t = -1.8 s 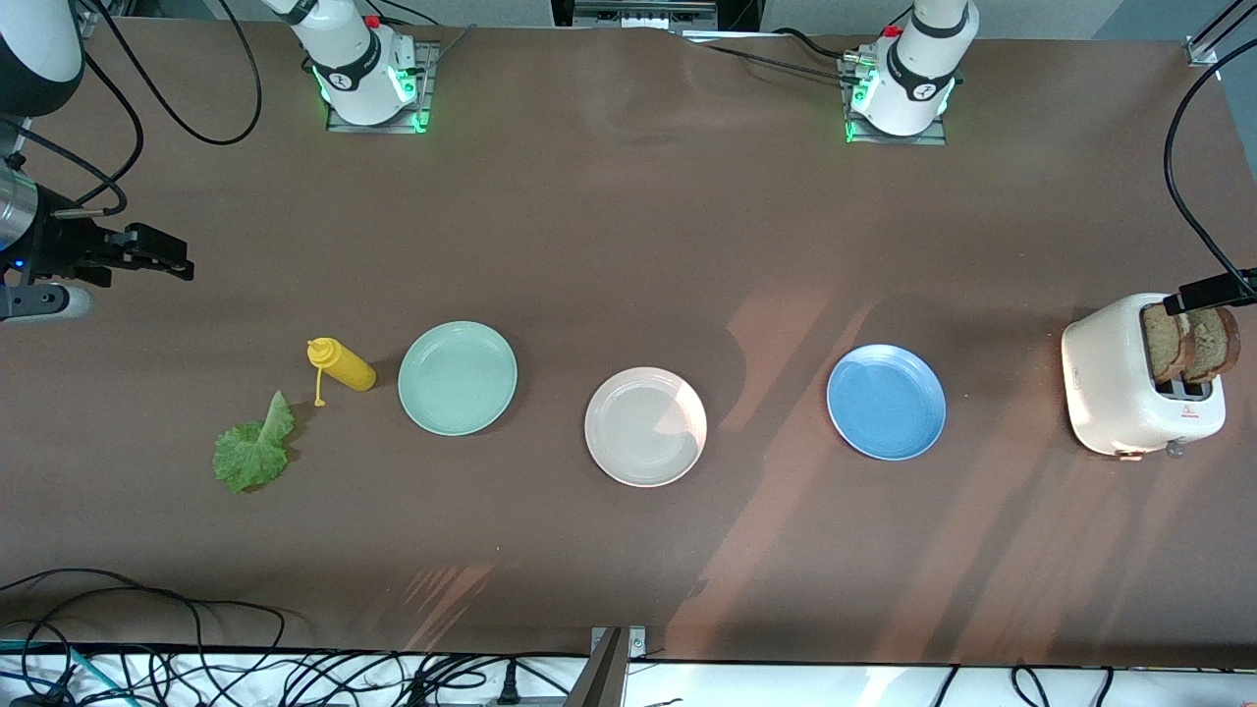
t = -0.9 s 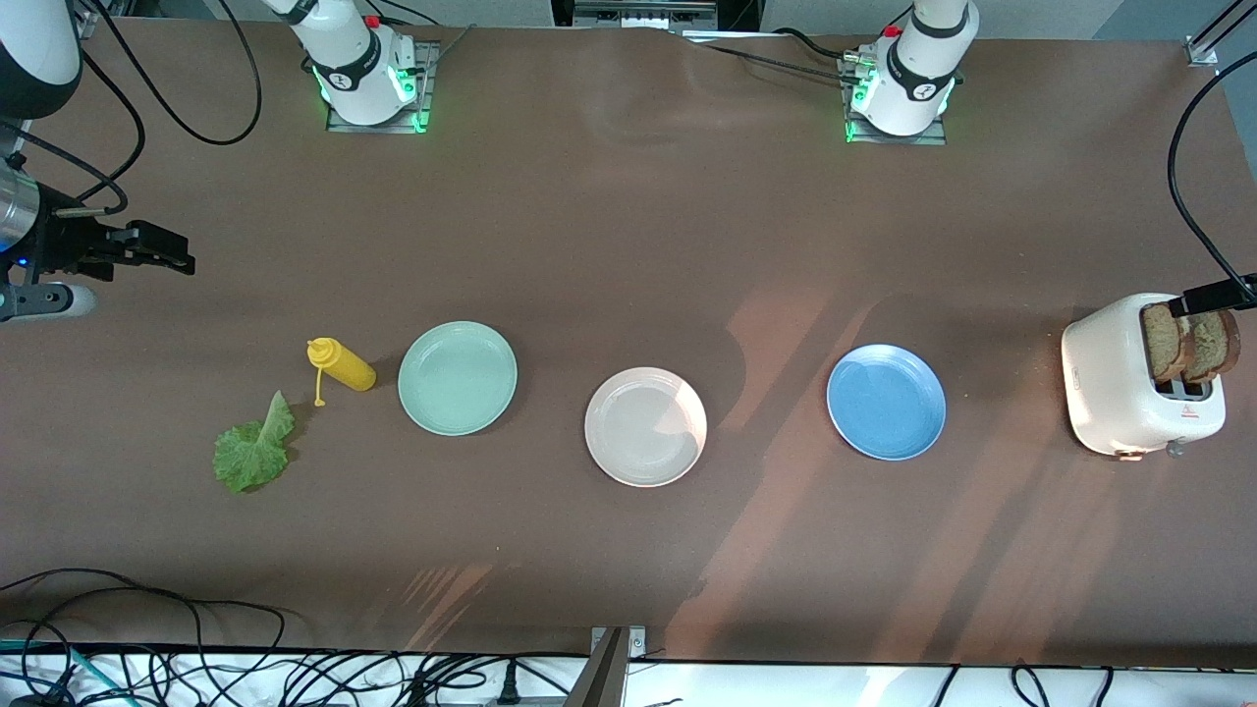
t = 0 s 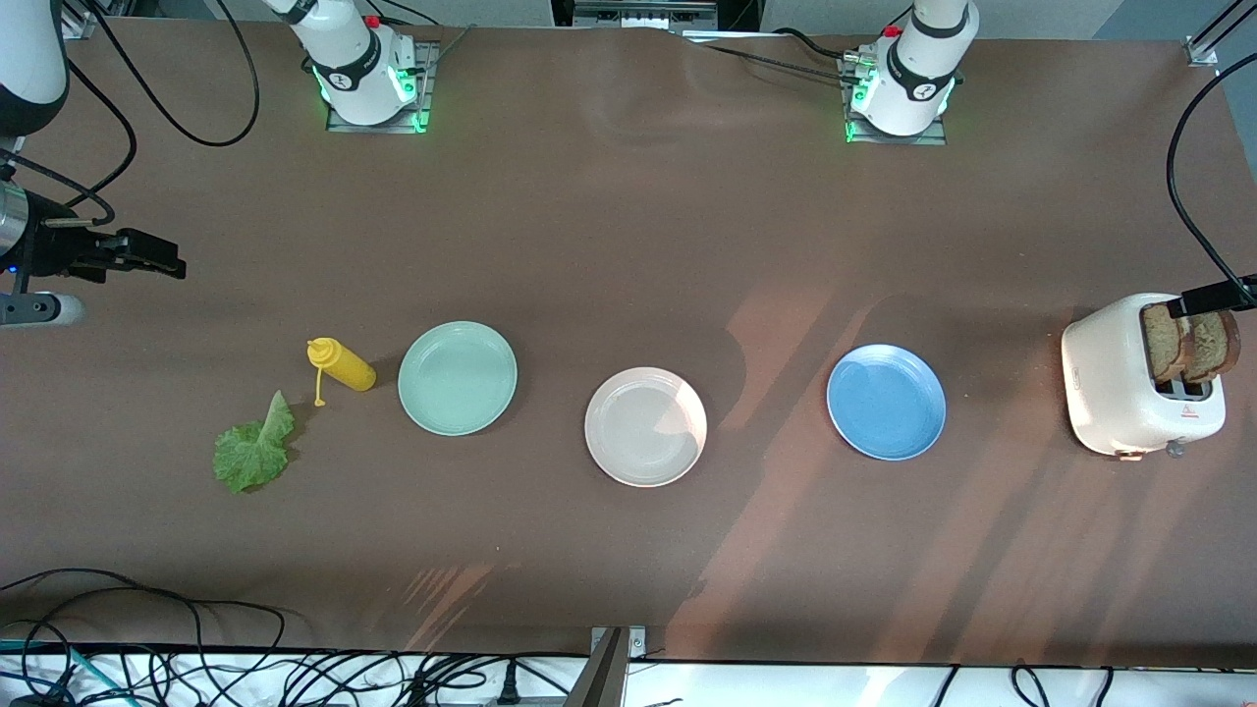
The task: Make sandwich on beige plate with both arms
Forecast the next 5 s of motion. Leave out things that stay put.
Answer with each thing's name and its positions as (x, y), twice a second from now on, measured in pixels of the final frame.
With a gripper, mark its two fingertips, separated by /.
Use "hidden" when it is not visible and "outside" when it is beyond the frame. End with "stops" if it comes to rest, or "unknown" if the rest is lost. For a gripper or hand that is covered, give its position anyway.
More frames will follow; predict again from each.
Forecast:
robot's left gripper: (1172, 309)/(1243, 299) (1146, 310)/(1219, 305) (1112, 307)/(1186, 308) stops

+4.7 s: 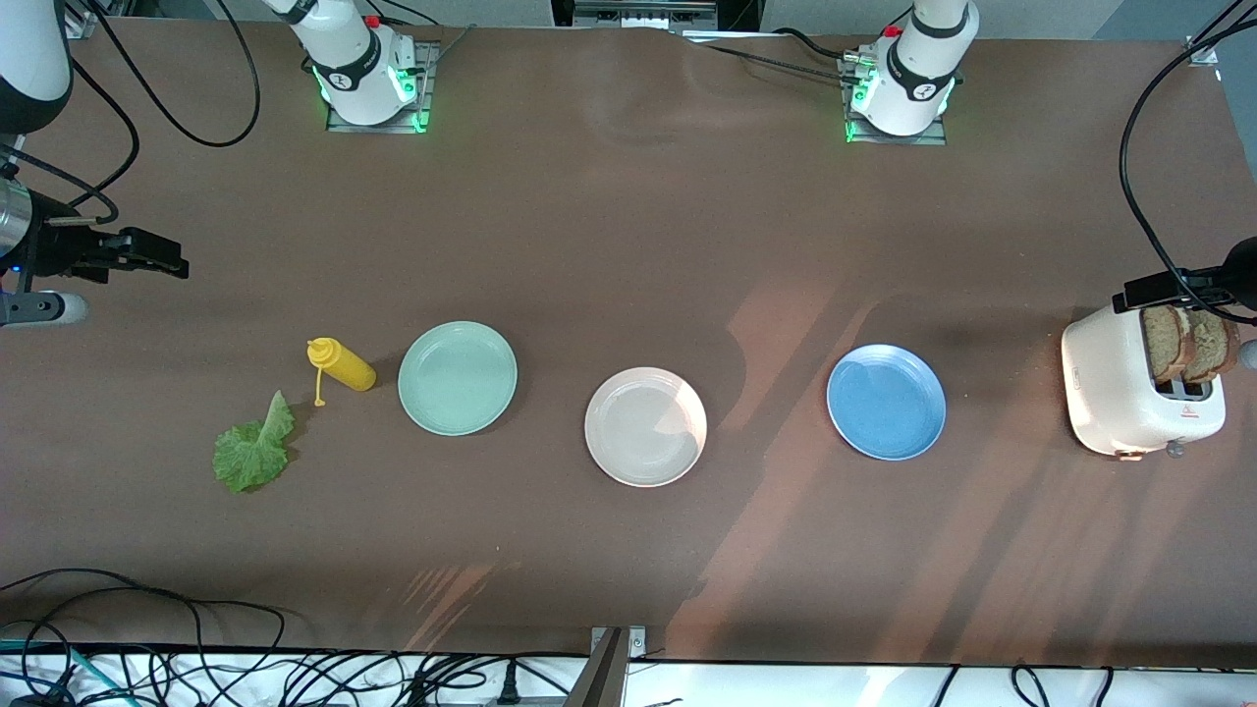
robot's left gripper: (1116, 304)/(1189, 302) (1116, 305)/(1188, 303) (1115, 305)/(1187, 303) (1115, 305)/(1187, 303) (1115, 305)/(1187, 303) (1115, 305)/(1187, 303) (1115, 305)/(1187, 303) (1127, 305)/(1199, 301) (1169, 305)/(1246, 298) (1159, 333)/(1233, 327) (1150, 341)/(1221, 337)

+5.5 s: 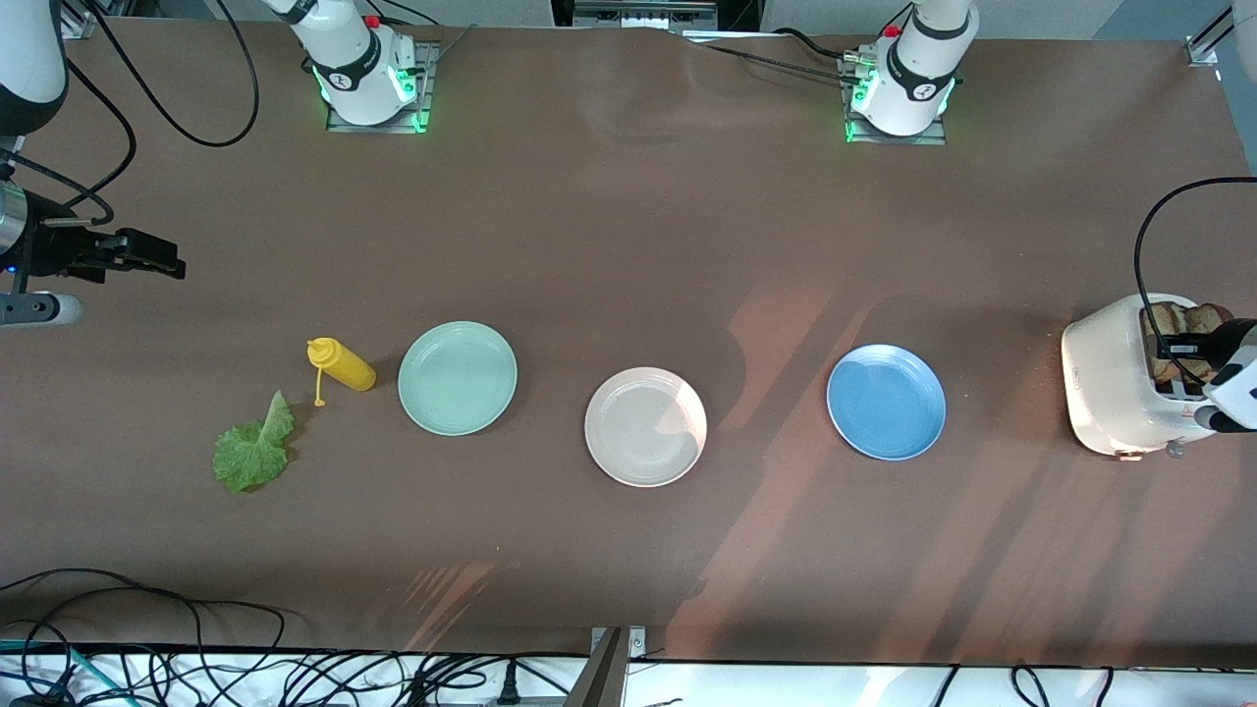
slice of brown bread: (1163, 348) (1165, 345) (1144, 340) (1085, 335) (928, 373) (774, 430) (680, 455) (640, 460) (631, 451) (634, 443) (645, 435)
robot's left gripper: (1152, 341)/(1187, 340) (1173, 339)/(1182, 339) (1211, 319)/(1218, 319) (1129, 313)/(1136, 313) (947, 354)/(951, 352) (779, 419)/(783, 416) (675, 438)/(678, 435) (645, 443)/(648, 440) (633, 431)/(636, 428) (629, 431)/(642, 421) (653, 405)/(689, 380)

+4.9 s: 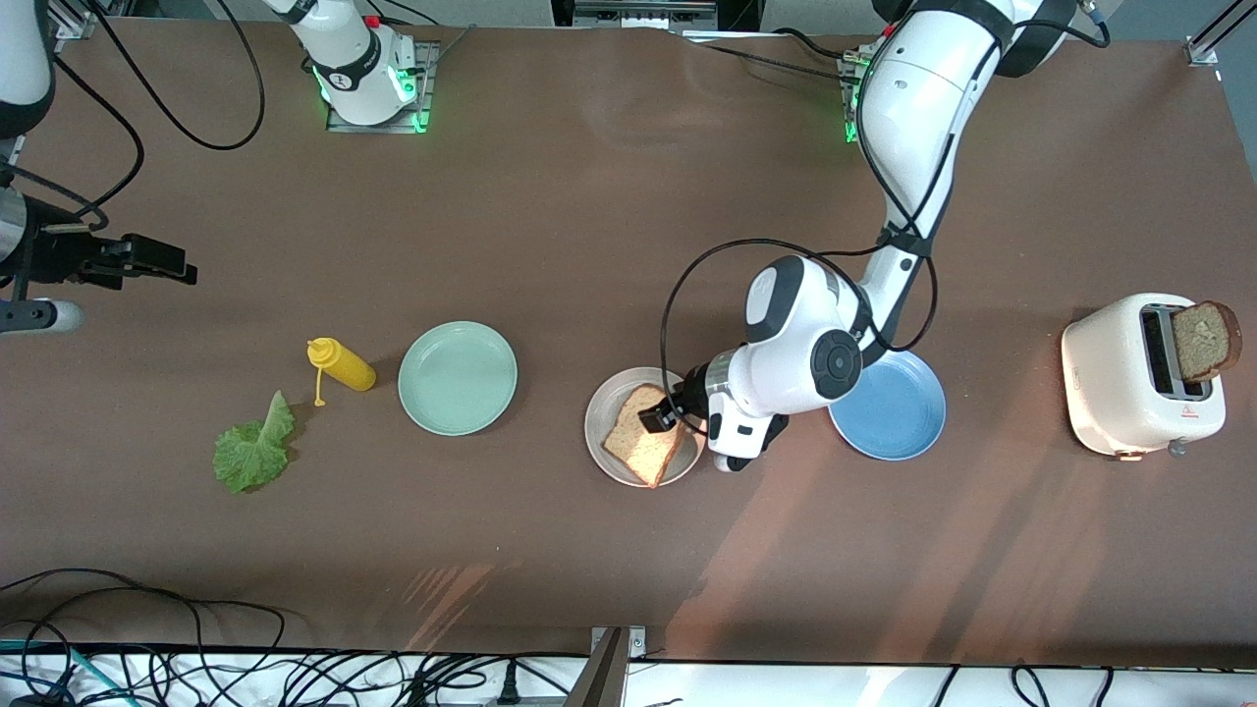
green lettuce leaf: (253, 448) (253, 448) (253, 448) (253, 448) (253, 448) (253, 448) (254, 448) (259, 448) (267, 444) (256, 419) (201, 389)
robot's left gripper: (639, 416)/(671, 391) (681, 387)/(724, 362) (813, 397)/(862, 370) (989, 381)/(1050, 357) (1084, 371)/(1150, 345) (1099, 368)/(1166, 343) stops
robot's right gripper: (121, 282)/(190, 277) (133, 290)/(197, 287) (143, 303)/(207, 299) (130, 348)/(197, 344) (136, 398)/(200, 389) (188, 417)/(241, 410) (214, 450)/(265, 443) (238, 461)/(285, 451) (256, 459)/(278, 453) (249, 427)/(254, 425) (196, 400)/(200, 398)

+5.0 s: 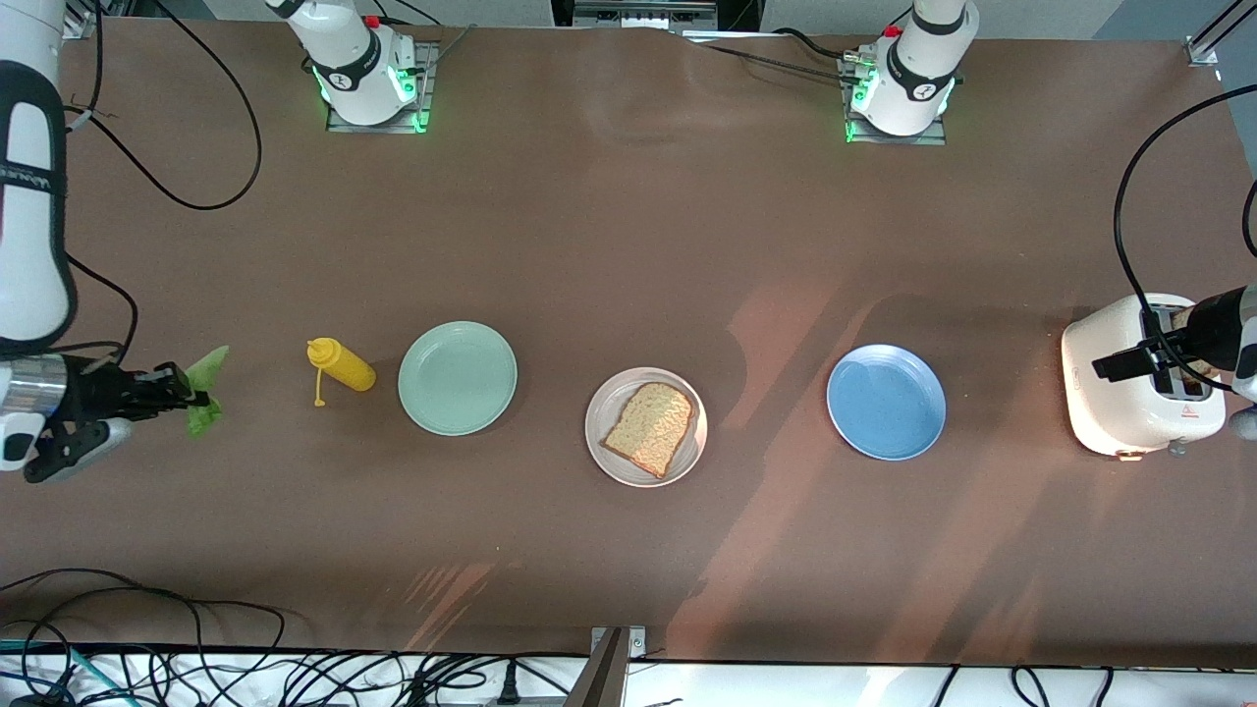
green lettuce leaf: (202, 389) (190, 389) (227, 389) (259, 386) (341, 391) (437, 404) (496, 412) (571, 415) (630, 416) stops
robot's right gripper: (201, 402)/(205, 399) (185, 398)/(190, 397) (217, 398)/(221, 396) (227, 397)/(232, 396) (326, 402)/(331, 401) (417, 418)/(423, 418) (486, 423)/(491, 423) (560, 430)/(565, 431) (622, 424)/(626, 426) (634, 426)/(638, 427) (622, 420)/(626, 422)

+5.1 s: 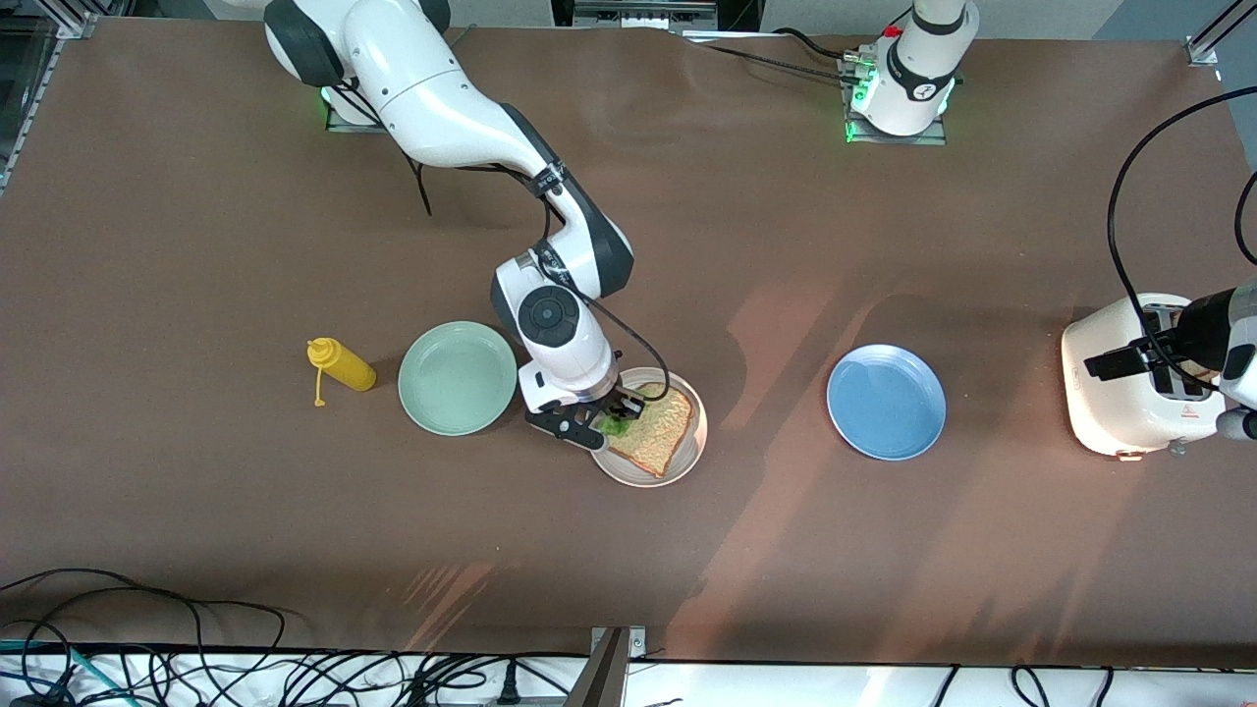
green lettuce leaf: (628, 412) (630, 410) (632, 407) (638, 397) (644, 385) (642, 386) (639, 387) (635, 380) stops
robot's left gripper: (1089, 366)/(1156, 342) (1089, 366)/(1156, 342) (1089, 366)/(1157, 343) (1089, 364)/(1158, 344) (1102, 361)/(1172, 345) (1171, 350)/(1241, 335) (1232, 328)/outside stops
robot's right gripper: (611, 414)/(615, 416) (599, 404)/(603, 406) (614, 407)/(618, 408) (623, 394)/(627, 395) (621, 380)/(637, 387) (608, 365)/(655, 388) (608, 369)/(656, 391) (587, 378)/(638, 397) (555, 382)/(609, 397) (437, 371)/(497, 376) (545, 362)/(600, 370)

